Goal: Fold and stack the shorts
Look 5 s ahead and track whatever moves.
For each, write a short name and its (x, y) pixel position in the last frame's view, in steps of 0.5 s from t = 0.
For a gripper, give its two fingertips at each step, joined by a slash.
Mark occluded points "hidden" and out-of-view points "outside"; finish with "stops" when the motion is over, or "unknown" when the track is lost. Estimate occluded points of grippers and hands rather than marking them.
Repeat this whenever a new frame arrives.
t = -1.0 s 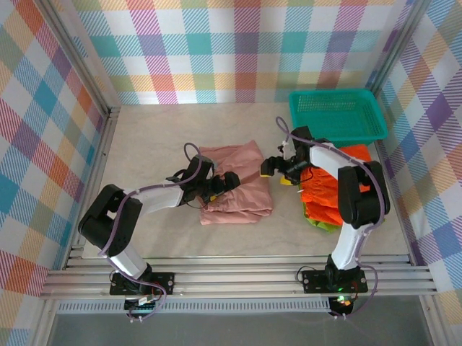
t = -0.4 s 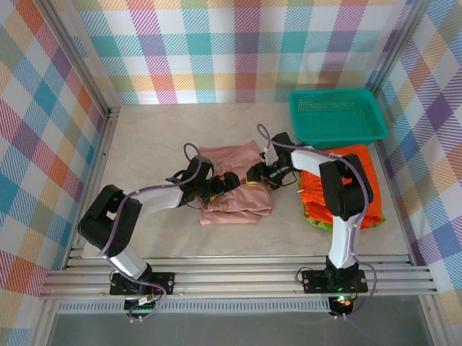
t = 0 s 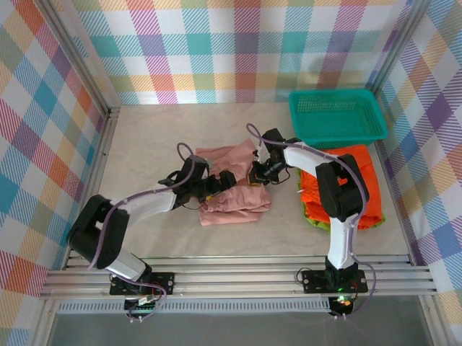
pink shorts: (232, 184) (284, 177) (313, 176) (328, 175) (332, 181) stops
robot's left gripper: (215, 191)/(233, 181) (204, 182)/(222, 171) (202, 186)/(220, 176) (201, 187)/(219, 176) (200, 188)/(218, 177) (192, 185)/(211, 174) (190, 187)/(208, 175) (184, 187)/(204, 176) (145, 169)/(172, 162) (130, 179)/(154, 170) (136, 174)/(161, 167)
robot's right gripper: (251, 183)/(252, 183) (285, 166)/(286, 166) (316, 160)/(317, 160) (343, 160)/(344, 160) (359, 171)/(362, 170) (345, 158)/(375, 164) (318, 136)/(337, 149) (328, 142)/(339, 161) (321, 145)/(340, 153) (316, 176)/(338, 181) (312, 172)/(334, 174)

